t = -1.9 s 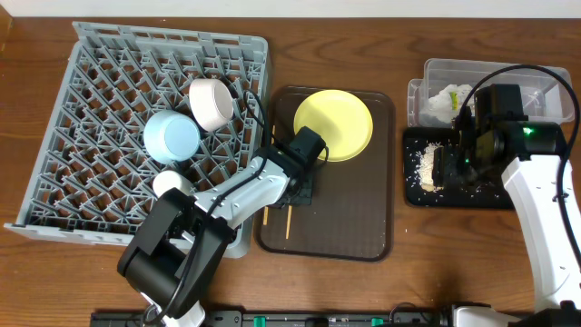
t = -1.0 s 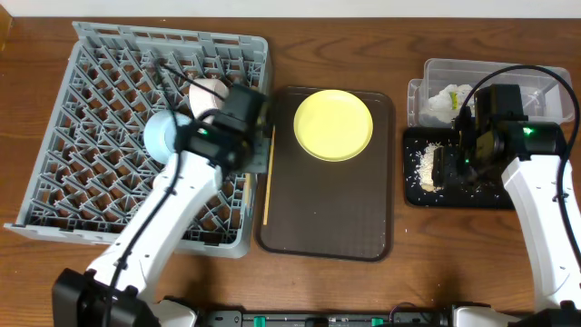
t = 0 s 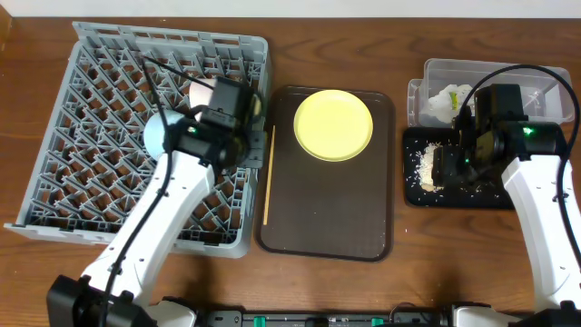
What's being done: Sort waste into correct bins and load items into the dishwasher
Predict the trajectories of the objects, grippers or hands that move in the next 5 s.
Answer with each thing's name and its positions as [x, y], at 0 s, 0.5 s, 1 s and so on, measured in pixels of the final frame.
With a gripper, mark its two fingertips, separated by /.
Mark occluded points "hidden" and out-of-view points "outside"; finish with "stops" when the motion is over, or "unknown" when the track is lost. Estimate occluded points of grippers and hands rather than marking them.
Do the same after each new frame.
wooden chopstick: [269, 175] [269, 175] [269, 175] [279, 177] [258, 152] [241, 153] stops
yellow plate: [333, 125] [333, 125] [333, 125] [333, 125] [333, 125] [333, 125] [333, 125] [333, 125] [333, 125] [316, 148] [315, 155]
left gripper: [236, 156]/[250, 157] [274, 178]/[290, 180] [267, 183]/[282, 185] [275, 183]/[283, 184] [254, 162]/[260, 163] [238, 154]/[245, 155] [268, 139]/[285, 142] [317, 118]/[340, 126] [342, 140]/[361, 152] [341, 165]/[352, 172] [341, 168]/[353, 176]

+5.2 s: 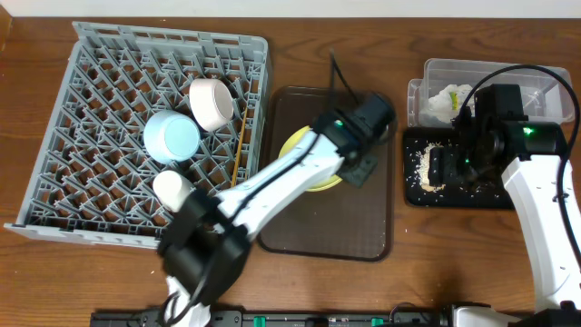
yellow plate: [317, 156] [319, 163] [317, 161] [313, 157] [300, 140] [271, 94] [247, 97] [246, 107] [245, 116] stops
left gripper: [342, 168]/[355, 176] [314, 143]/[333, 153] [335, 161]/[349, 170] [348, 173]/[352, 181] [333, 157]/[338, 162] [293, 107]/[300, 111] [255, 83]/[262, 85] [249, 89]/[257, 92] [229, 95]/[236, 107] [207, 120]/[210, 144] [197, 175]/[200, 205]
right gripper: [432, 180]/[432, 152] [436, 182]/[437, 153] [450, 184]/[454, 155] [460, 183]/[468, 153] [460, 183]/[468, 153] [460, 183]/[468, 153] [460, 183]/[468, 153] [460, 183]/[467, 153] [441, 159]/[446, 130] [422, 147]/[424, 118] [427, 183]/[429, 152]

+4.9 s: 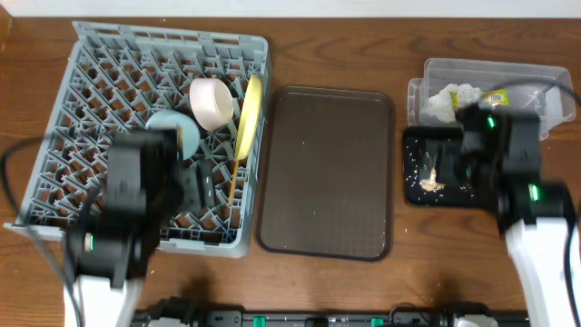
left gripper: [197, 170]/[200, 200] [196, 208]/[200, 238] [196, 218]/[200, 248] [196, 218]/[200, 248] [196, 218]/[200, 248] [196, 218]/[200, 248] [183, 205]/[207, 211] [160, 190]/[214, 190] [161, 184]/[212, 185] stops
right gripper: [425, 176]/[428, 145] [438, 228]/[440, 197] [440, 227]/[447, 193] [427, 193]/[473, 182] [421, 188]/[474, 184] stops

